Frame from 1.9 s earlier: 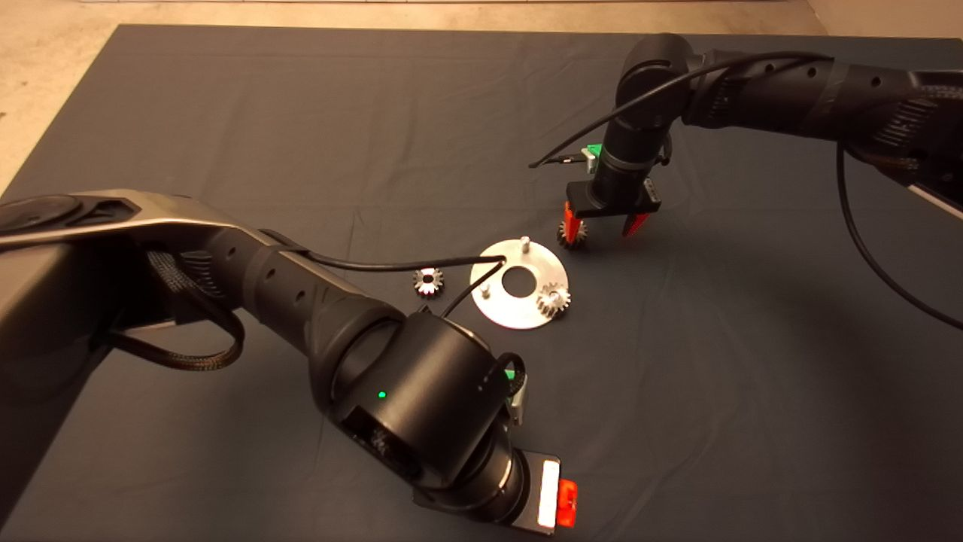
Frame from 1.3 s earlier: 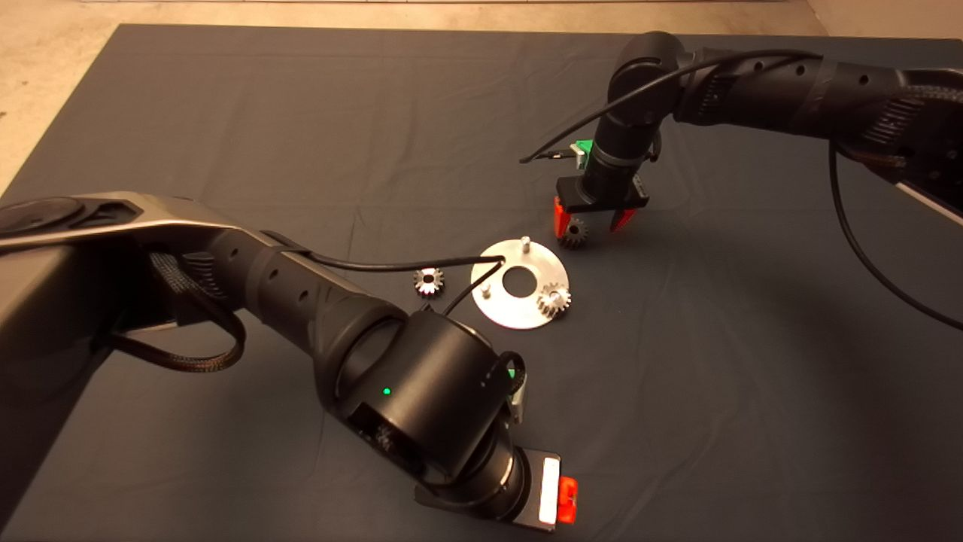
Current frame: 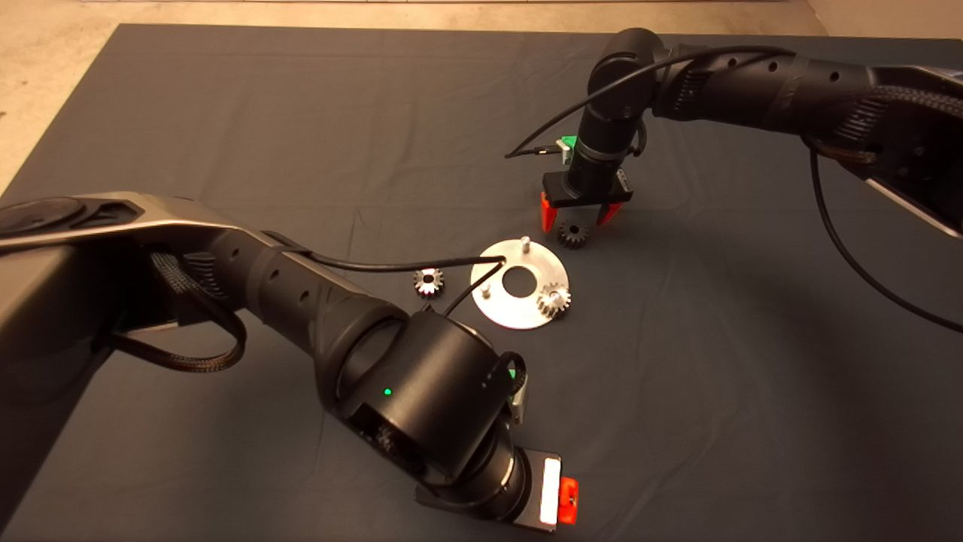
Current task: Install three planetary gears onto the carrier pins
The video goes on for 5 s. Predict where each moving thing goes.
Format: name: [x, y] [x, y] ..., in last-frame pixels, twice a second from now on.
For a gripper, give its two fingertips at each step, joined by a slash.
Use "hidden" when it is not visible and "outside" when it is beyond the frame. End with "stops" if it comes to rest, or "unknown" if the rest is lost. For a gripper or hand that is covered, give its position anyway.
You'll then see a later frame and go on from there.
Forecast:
robot's left gripper: [463, 501]/[559, 516] [463, 501]/[559, 517] [463, 502]/[559, 517] [455, 527]/outside [443, 531]/outside [435, 533]/outside stops
robot's right gripper: [550, 230]/[595, 226] [550, 234]/[594, 230] [552, 234]/[592, 230] [554, 235]/[589, 231] [559, 235]/[589, 231] [561, 235]/[587, 232] [562, 237]/[585, 234] [563, 237]/[585, 234] [563, 237]/[584, 235] [554, 232]/[575, 229] [547, 229]/[569, 226]

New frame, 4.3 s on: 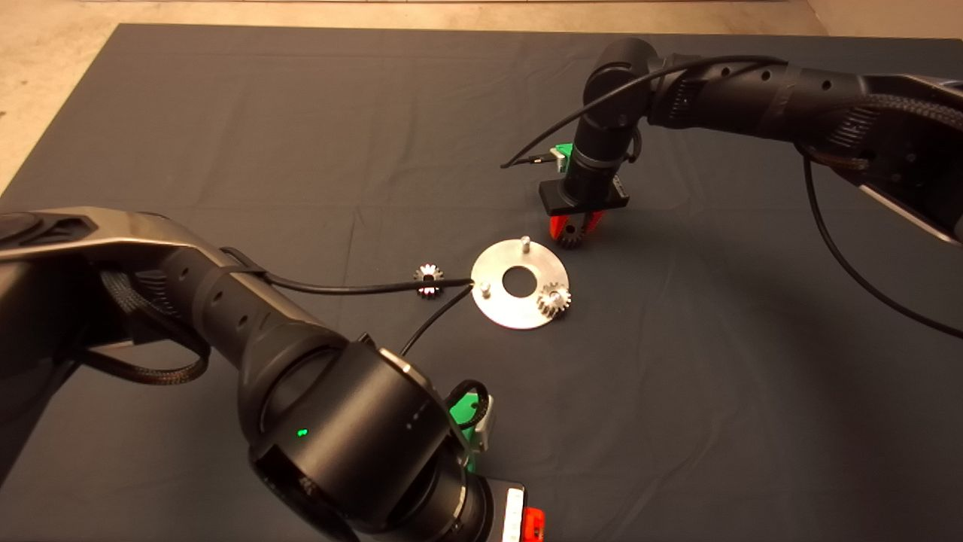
small silver gear: [569, 233] [561, 229] [554, 232] [551, 220] [537, 227] [533, 229] [529, 234] [527, 237] stops
robot's right gripper: [559, 236]/[580, 233] [550, 228]/[571, 225] [543, 231]/[564, 227] [538, 220]/[560, 216] [527, 227]/[548, 222] [522, 230]/[544, 225] [515, 235]/[537, 229] [516, 236]/[538, 230] [516, 246]/[537, 240] stops

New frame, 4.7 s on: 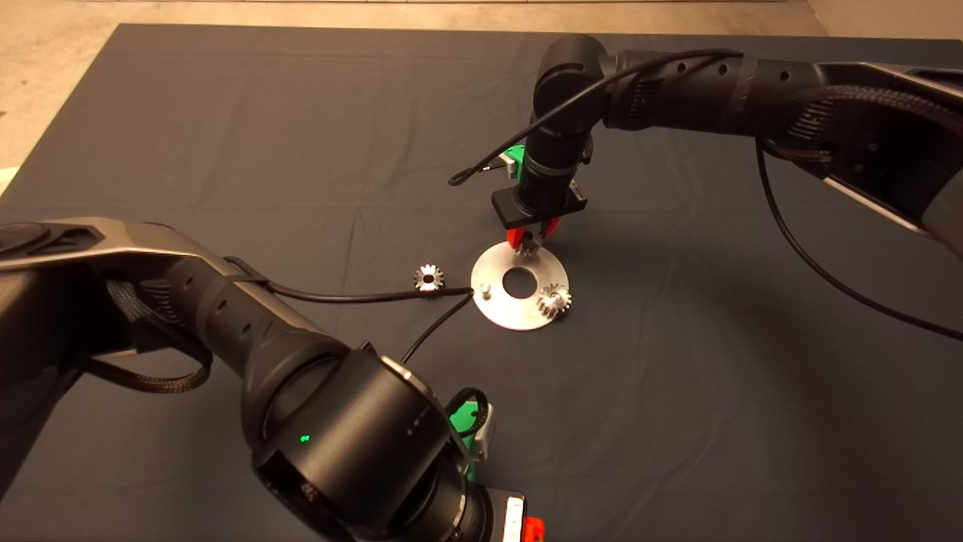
robot's left gripper: outside outside outside outside outside [433, 539]/outside [444, 476]/[532, 490] [442, 398]/[520, 409] [423, 342]/[496, 351] [399, 310]/[468, 316] [382, 286]/[448, 286]
robot's right gripper: [516, 246]/[538, 240] [517, 244]/[539, 239] [517, 244]/[540, 238] [516, 245]/[545, 238] [515, 233]/[549, 224] [520, 228]/[560, 215] [608, 264]/[655, 246] [625, 303]/[682, 285] [632, 315]/[697, 296] [635, 325]/[705, 304] [636, 327]/[706, 305]

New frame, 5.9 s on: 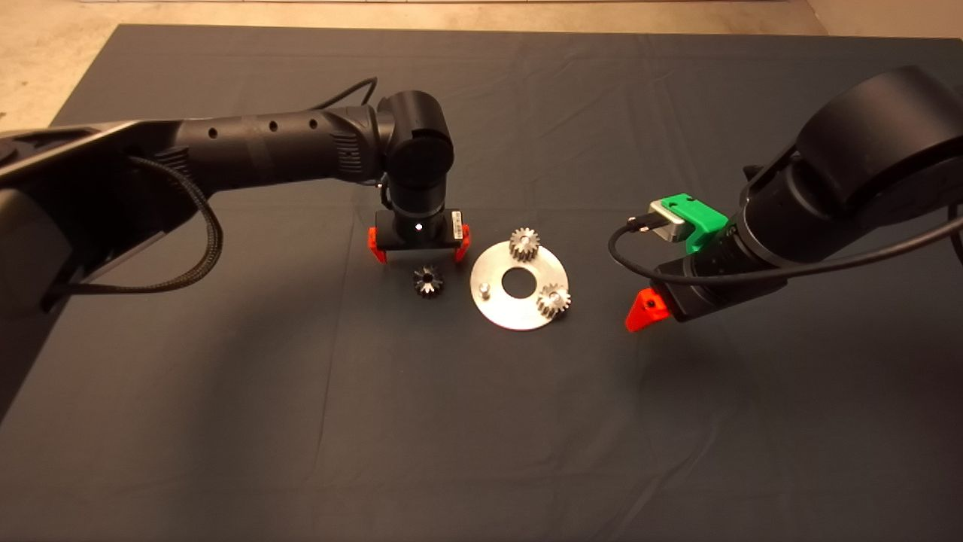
robot's left gripper: [394, 263]/[455, 258] [394, 255]/[456, 245] [387, 278]/[452, 261] [386, 281]/[452, 263] [400, 273]/[463, 257] [402, 284]/[465, 269] [405, 288]/[462, 275] [406, 289]/[460, 278] [408, 288]/[457, 279] stops

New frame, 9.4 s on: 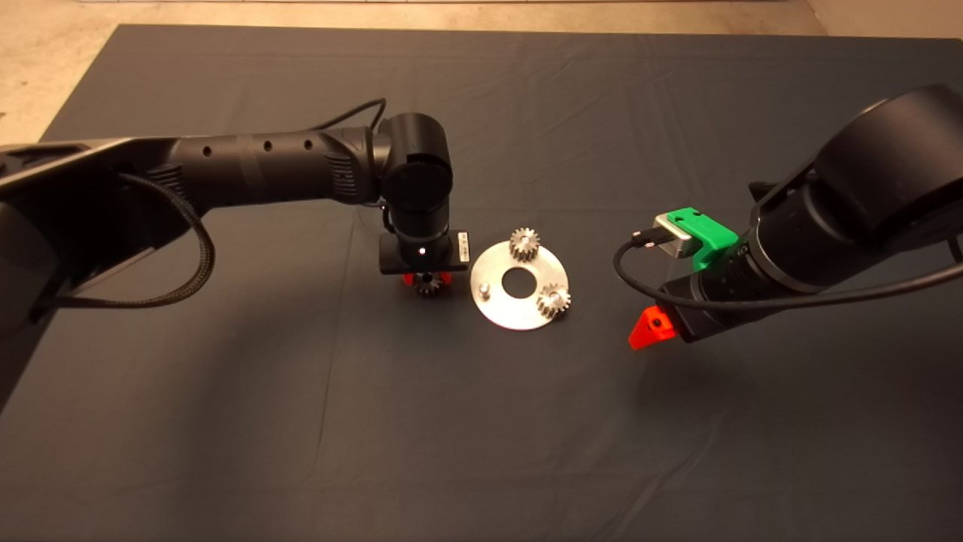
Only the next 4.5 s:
small silver gear: [427, 282] [431, 276] [435, 270] [441, 265] [466, 272] [474, 276] [477, 279] stops
robot's left gripper: [422, 283]/[442, 281] [422, 283]/[443, 281] [426, 268]/[447, 266] [436, 265]/[457, 263] [462, 270]/[483, 269] [467, 274]/[488, 273] [471, 278]/[493, 277] stops

